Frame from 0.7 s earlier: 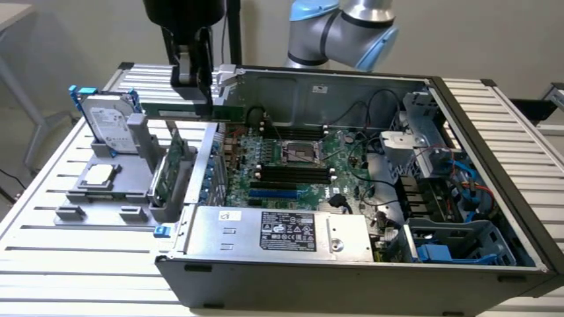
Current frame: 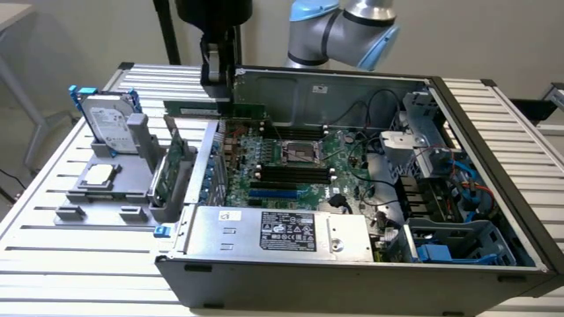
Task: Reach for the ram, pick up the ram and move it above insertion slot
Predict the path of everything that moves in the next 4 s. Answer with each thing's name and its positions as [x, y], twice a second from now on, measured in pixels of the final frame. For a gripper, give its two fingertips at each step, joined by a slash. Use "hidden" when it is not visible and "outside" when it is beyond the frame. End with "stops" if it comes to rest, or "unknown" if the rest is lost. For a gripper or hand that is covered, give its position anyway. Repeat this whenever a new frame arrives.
green RAM stick: [214, 109] [226, 106] [238, 103] [251, 101] [263, 99] [272, 97] [280, 96] [287, 95] [295, 95]
gripper: [228, 110]/[228, 111] [242, 106]/[242, 108] [250, 101]/[250, 102] [259, 96]/[259, 97] [274, 97]/[274, 98] [289, 98]/[290, 100] [299, 99]/[299, 100] [305, 98]/[305, 99] [307, 95]/[308, 97]

